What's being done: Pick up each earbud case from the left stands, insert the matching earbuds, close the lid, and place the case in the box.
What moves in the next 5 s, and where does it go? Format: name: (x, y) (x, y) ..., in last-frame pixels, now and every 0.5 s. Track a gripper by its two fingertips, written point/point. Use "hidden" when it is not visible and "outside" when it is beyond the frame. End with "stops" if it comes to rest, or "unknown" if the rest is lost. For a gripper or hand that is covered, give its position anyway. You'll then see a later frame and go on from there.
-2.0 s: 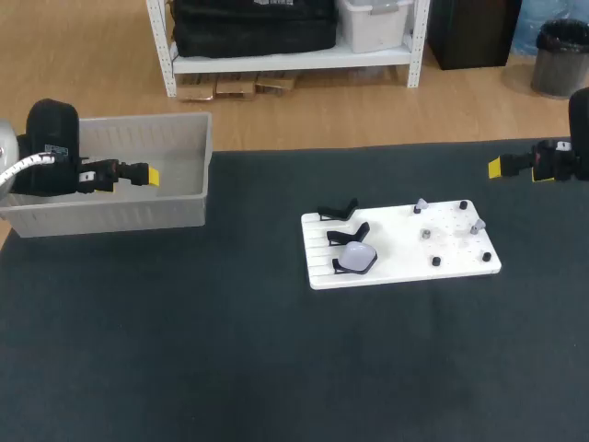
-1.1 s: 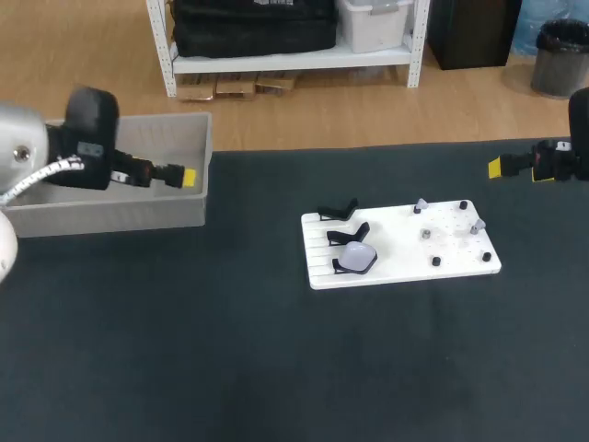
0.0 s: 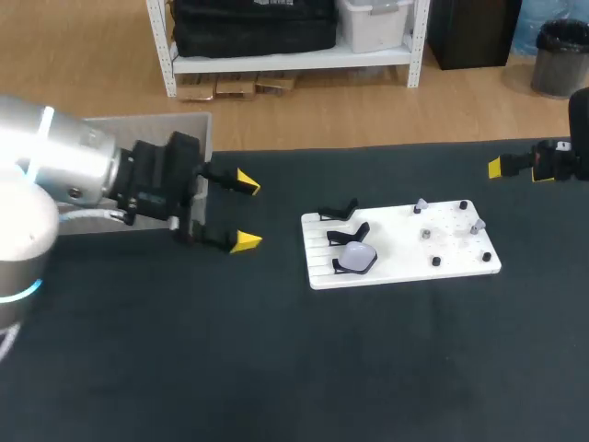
lavender earbud case: (357, 256) (357, 256) (357, 256) (357, 256) (357, 256) (357, 256) (357, 256) (356, 255) (355, 237) (357, 211) (367, 201)
robot's left gripper: (255, 190)/(256, 239) (298, 214)/(308, 258) (307, 216)/(318, 260) (323, 227)/(336, 268) (342, 235)/(351, 268) (353, 244)/(360, 269) (355, 250)/(360, 269) (355, 255)/(358, 266) (358, 242)/(360, 253) (355, 208)/(358, 219) (371, 196)/(374, 207)
robot's right gripper: (492, 174)/(533, 178) (492, 174)/(533, 178) (492, 174)/(533, 178) (492, 174)/(533, 178) (492, 174)/(533, 178) (492, 174)/(533, 178) (492, 174)/(533, 178) (492, 174)/(533, 178) (492, 174)/(533, 178) (447, 192)/(486, 193) (398, 223)/(436, 219)

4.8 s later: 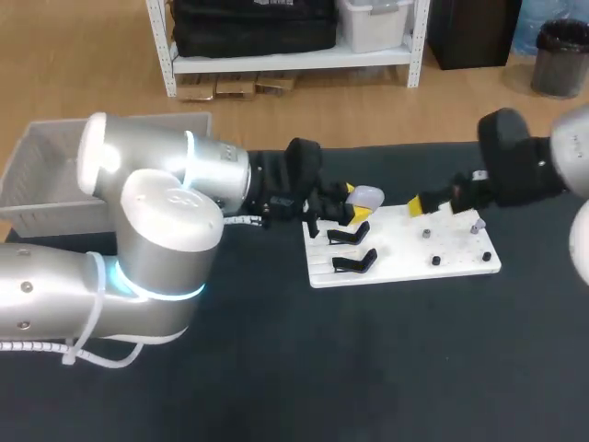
lavender earbud case: (364, 201) (371, 200) (376, 199) (376, 196) (375, 193) (375, 180) (375, 177) stops
robot's left gripper: (364, 201)/(367, 212) (378, 196)/(381, 208) (376, 201)/(379, 213) (372, 197)/(374, 209) (376, 200)/(378, 212) (378, 187)/(380, 198) (378, 181)/(380, 190) stops
robot's right gripper: (413, 214)/(451, 211) (393, 218)/(431, 216) (396, 205)/(434, 202) (390, 212)/(429, 209) (392, 202)/(431, 201) (433, 208)/(474, 197) (461, 226)/(509, 212) (460, 234)/(508, 215) (468, 231)/(491, 221) (472, 237)/(495, 227) (473, 233)/(491, 226)

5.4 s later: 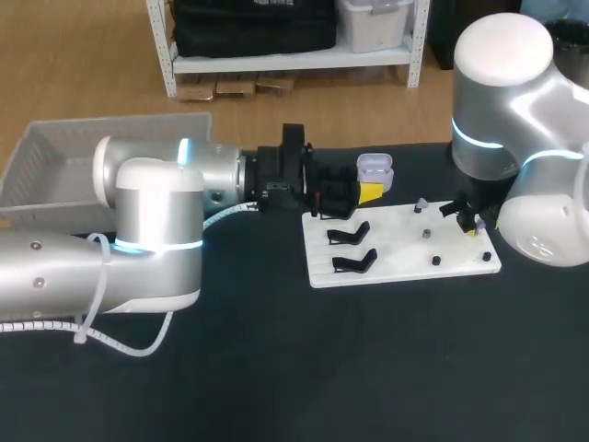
lavender earbud: (480, 226) (480, 226) (480, 226) (480, 226) (476, 217) (463, 201) (447, 189) (426, 176) (417, 169) (391, 158) (381, 162)
robot's right gripper: (474, 234)/(493, 226) (471, 233)/(489, 226) (475, 234)/(493, 227) (476, 234)/(486, 231) (475, 222)/(484, 219) (459, 204)/(470, 201) (439, 198)/(450, 197) (422, 182)/(433, 185) (419, 177)/(428, 184) (388, 163)/(397, 168) (382, 166)/(391, 170)

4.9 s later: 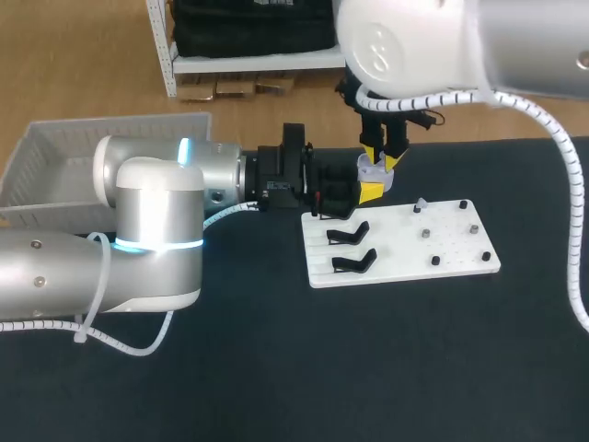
robot's right gripper: (382, 166)/(391, 170) (380, 170)/(389, 174) (380, 169)/(389, 173) (381, 172)/(390, 176) (377, 173)/(393, 180) (373, 154)/(396, 164) (380, 147)/(439, 174) (415, 144)/(477, 165) (422, 164)/(476, 172) (405, 189)/(451, 200) (409, 201)/(440, 209)

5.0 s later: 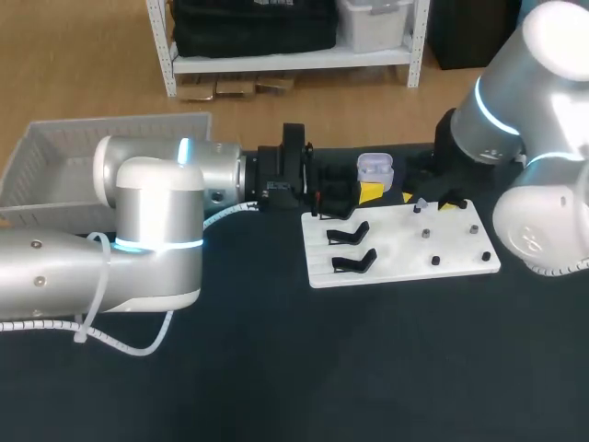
lavender earbud: (421, 204) (421, 204) (421, 204) (422, 202) (427, 191) (429, 162) (409, 153) (386, 159) (374, 163) stops
robot's right gripper: (409, 201)/(440, 209) (410, 207)/(432, 213) (411, 209)/(429, 214) (416, 211)/(424, 213) (423, 194)/(432, 197) (428, 169)/(438, 170) (405, 154)/(415, 153) (378, 165)/(388, 164) (366, 169)/(375, 167) stops

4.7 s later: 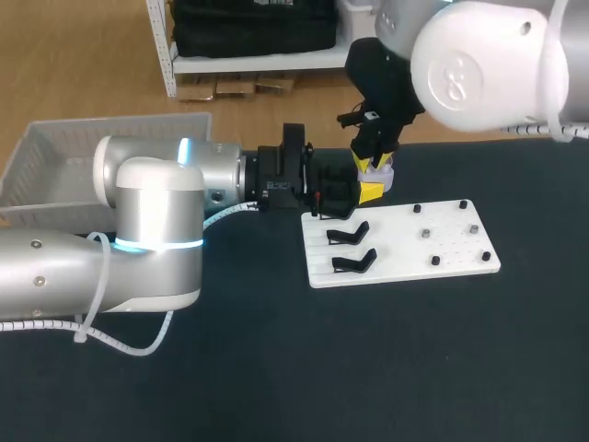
lavender earbud case: (375, 174) (375, 174) (375, 174) (375, 174) (375, 174) (375, 174) (375, 174) (375, 174) (375, 174) (361, 169) (305, 144)
robot's left gripper: (379, 179)/(381, 189) (379, 179)/(381, 189) (379, 179)/(381, 188) (379, 180)/(381, 189) (379, 179)/(381, 189) (379, 180)/(381, 189) (379, 179)/(381, 188) (379, 179)/(381, 188) (379, 179)/(381, 189) (372, 169)/(374, 178) (287, 140)/(290, 149)
robot's right gripper: (365, 169)/(374, 167) (366, 168)/(375, 165) (366, 170)/(376, 168) (366, 174)/(375, 172) (364, 175)/(378, 171) (365, 174)/(382, 169) (368, 138)/(386, 135) (376, 147)/(394, 145) (377, 160)/(396, 159) (383, 143)/(404, 144) (408, 145)/(448, 152)

